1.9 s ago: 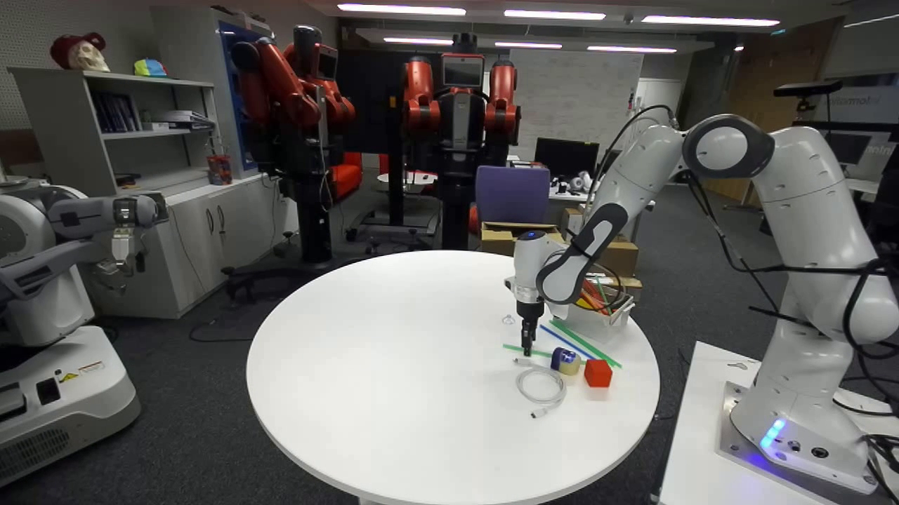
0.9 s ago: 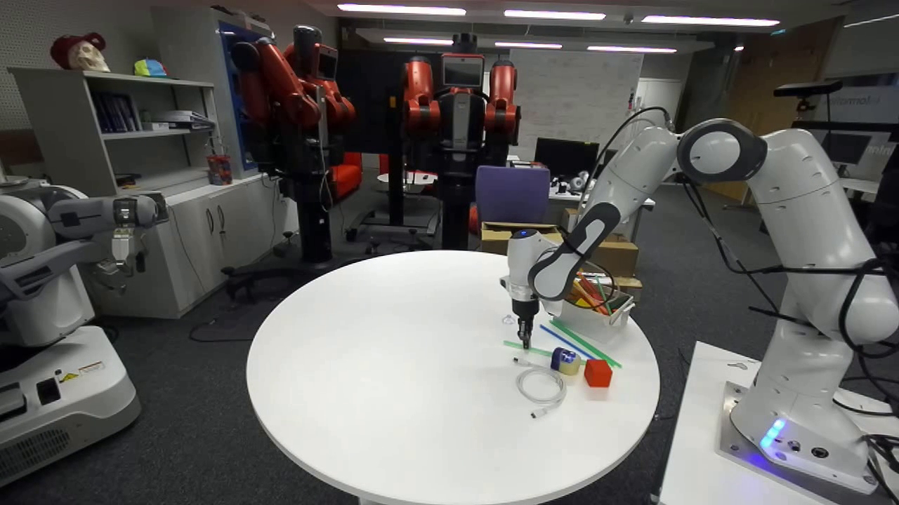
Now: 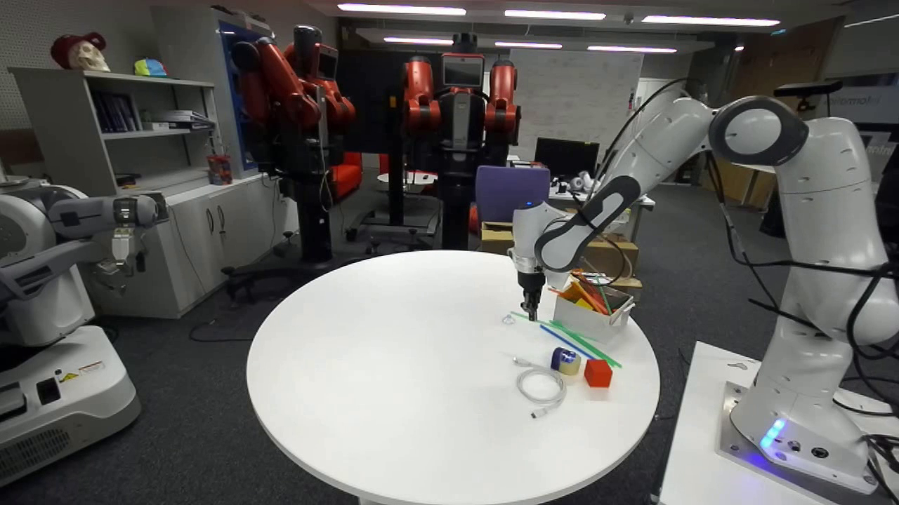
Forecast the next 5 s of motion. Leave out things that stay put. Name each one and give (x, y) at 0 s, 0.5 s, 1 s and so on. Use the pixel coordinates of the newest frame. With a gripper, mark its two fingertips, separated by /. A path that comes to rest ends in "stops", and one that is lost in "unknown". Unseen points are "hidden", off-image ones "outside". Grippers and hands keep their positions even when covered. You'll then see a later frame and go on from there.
green straw: (549, 324) (568, 294) (579, 269) (580, 257) (591, 256) (592, 261) (588, 269) (589, 274) (593, 276) (598, 274) (601, 279)
gripper: (531, 321)/(531, 321) (553, 286)/(553, 287) (563, 253)/(562, 253) (569, 233)/(569, 233) (587, 234)/(587, 234) (587, 237)/(587, 237) (582, 247)/(582, 247) (587, 255)/(586, 255) (588, 255)/(588, 255) (593, 250)/(593, 250) (594, 257)/(594, 257)

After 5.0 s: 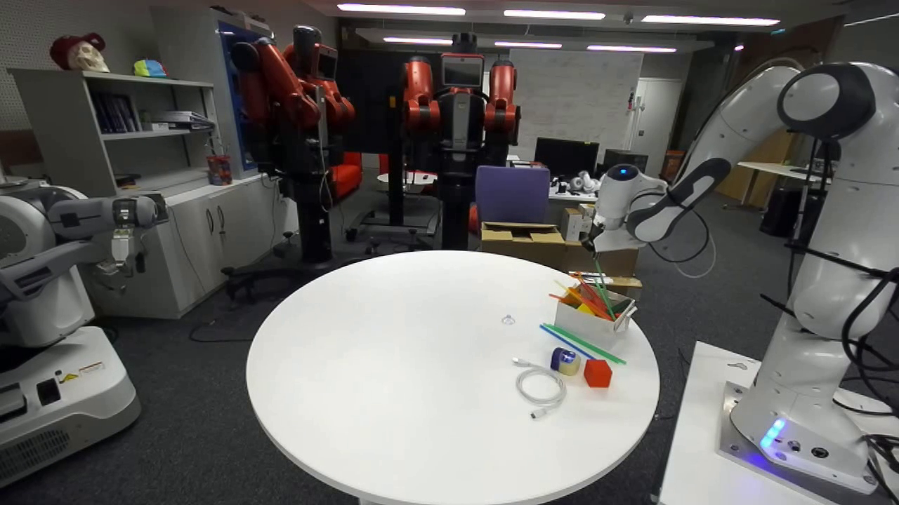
green straw: (601, 279) (603, 287) (615, 303) stops
gripper: (594, 257)/(594, 257) (592, 262)/(591, 262) (599, 270)/(598, 270) (607, 268)/(591, 272) (609, 278)/(584, 285) (612, 296)/(594, 310) (603, 305)/(595, 324) (591, 321)/(592, 338) (589, 326)/(594, 342) (602, 312)/(606, 332) (599, 303)/(602, 324)

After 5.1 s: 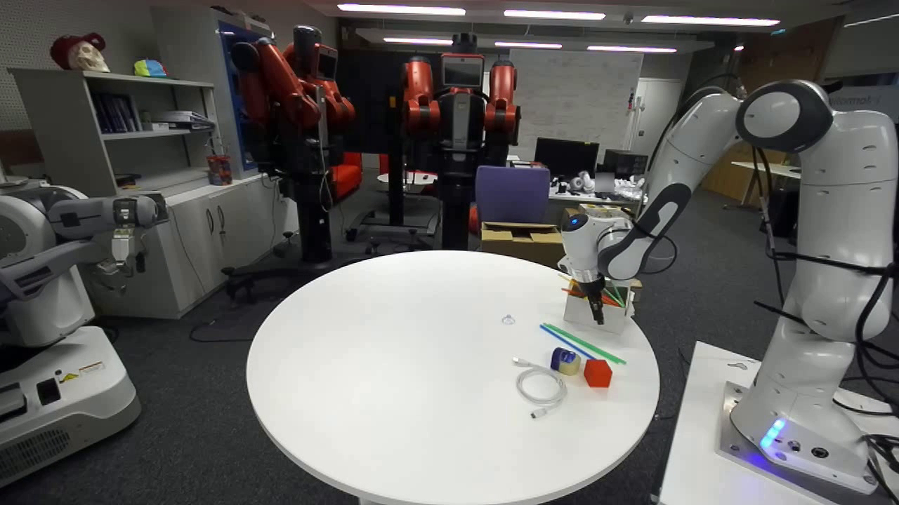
gripper: (597, 302)/(601, 323) (593, 297)/(595, 317) (611, 303)/(610, 323) (611, 310)/(599, 323) (591, 313)/(577, 324) (581, 322)/(568, 334) (576, 328)/(563, 340) (574, 333)/(562, 343) (566, 335)/(562, 338) (563, 334)/(562, 335) (563, 327)/(561, 328)

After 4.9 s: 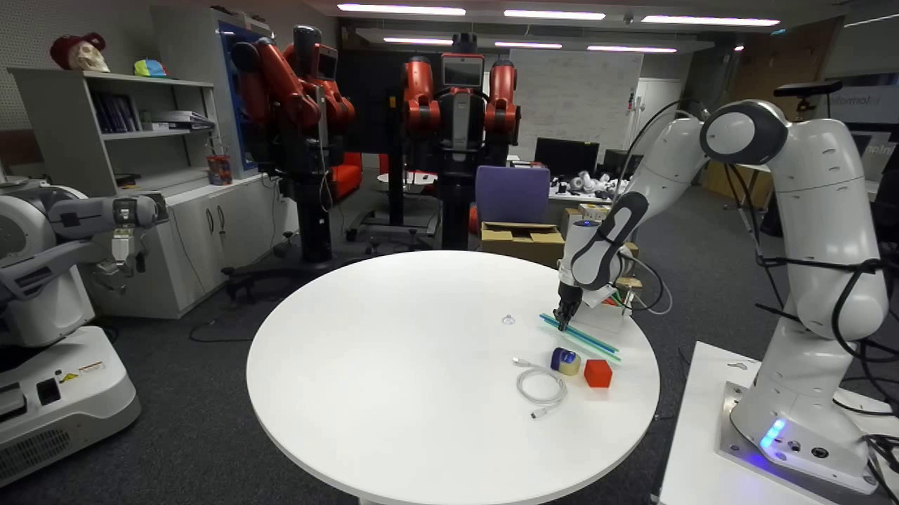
green straw: (580, 337) (583, 326) (588, 303) (594, 279) (594, 267) (594, 267) (597, 270) (599, 276) (599, 281) stops
blue straw: (579, 332) (581, 321) (587, 298) (593, 275) (593, 263) (593, 265) (596, 269) (598, 274) (598, 280) stops
gripper: (563, 329)/(561, 331) (564, 319)/(562, 320) (577, 302)/(575, 303) (582, 266)/(580, 267) (578, 250)/(575, 251) (577, 246)/(575, 246) (587, 245)/(584, 244) (589, 251)/(587, 251) (589, 259)/(586, 259) (587, 266)/(584, 266) (589, 270)/(586, 271)

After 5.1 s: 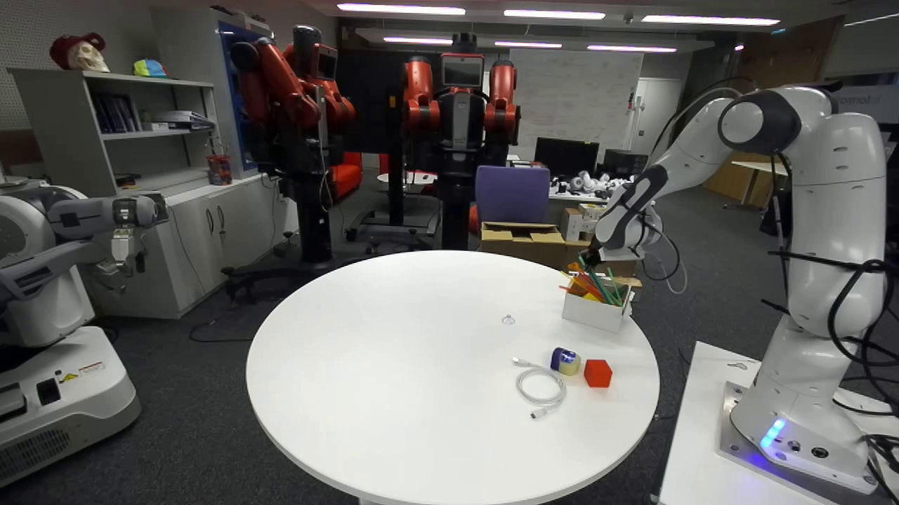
gripper: (589, 271)/(587, 271) (596, 270)/(582, 271) (603, 267)/(580, 267) (601, 268)/(581, 272) (592, 295)/(581, 309) (582, 313)/(574, 329) (574, 333)/(563, 349) (569, 346)/(556, 362) (566, 353)/(551, 368) stops

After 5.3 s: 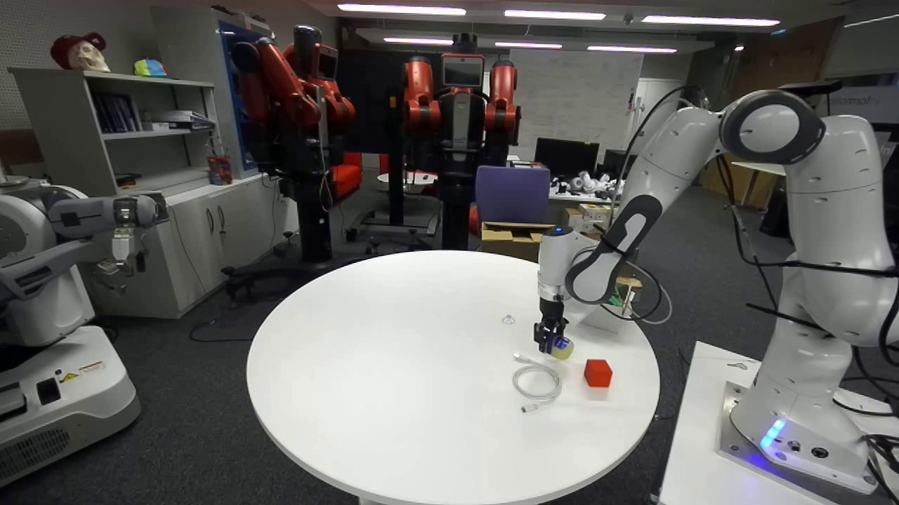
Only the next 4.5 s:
small jar with blue lid: (559, 345) (556, 297) (578, 266) (592, 251) (590, 268) (586, 280) stops
gripper: (558, 339)/(543, 351) (557, 293)/(540, 299) (581, 248)/(562, 248) (602, 248)/(582, 246) (597, 270)/(577, 268) (594, 279)/(574, 278) (593, 276)/(570, 276) (597, 277)/(575, 278) (598, 268)/(577, 270) (570, 269)/(544, 262)

